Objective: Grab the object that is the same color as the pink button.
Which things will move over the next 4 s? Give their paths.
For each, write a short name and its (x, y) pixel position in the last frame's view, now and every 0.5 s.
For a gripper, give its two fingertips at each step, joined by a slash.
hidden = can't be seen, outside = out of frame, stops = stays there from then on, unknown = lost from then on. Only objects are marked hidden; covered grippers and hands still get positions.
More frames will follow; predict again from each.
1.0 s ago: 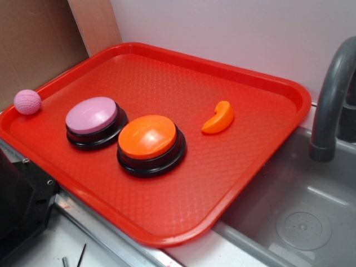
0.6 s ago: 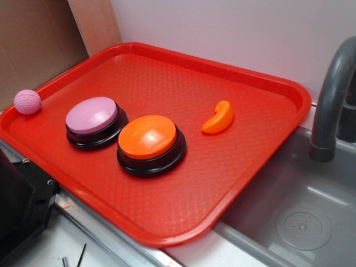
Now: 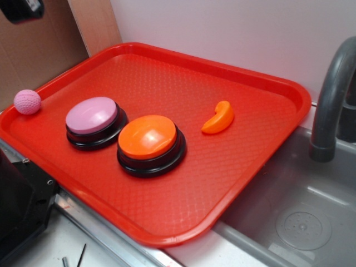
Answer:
pink golf ball: (27, 102) (27, 102) (27, 102) (27, 102) (28, 101) (29, 101) (40, 90) (67, 66) (94, 42)
robot's right gripper: outside/(28, 11) outside/(42, 56) outside/(40, 76) (5, 105)/(45, 88) (9, 108)/(45, 92) (12, 112)/(45, 97) (18, 107)/(40, 98) (43, 90)/(66, 86) (88, 45)/(110, 44)

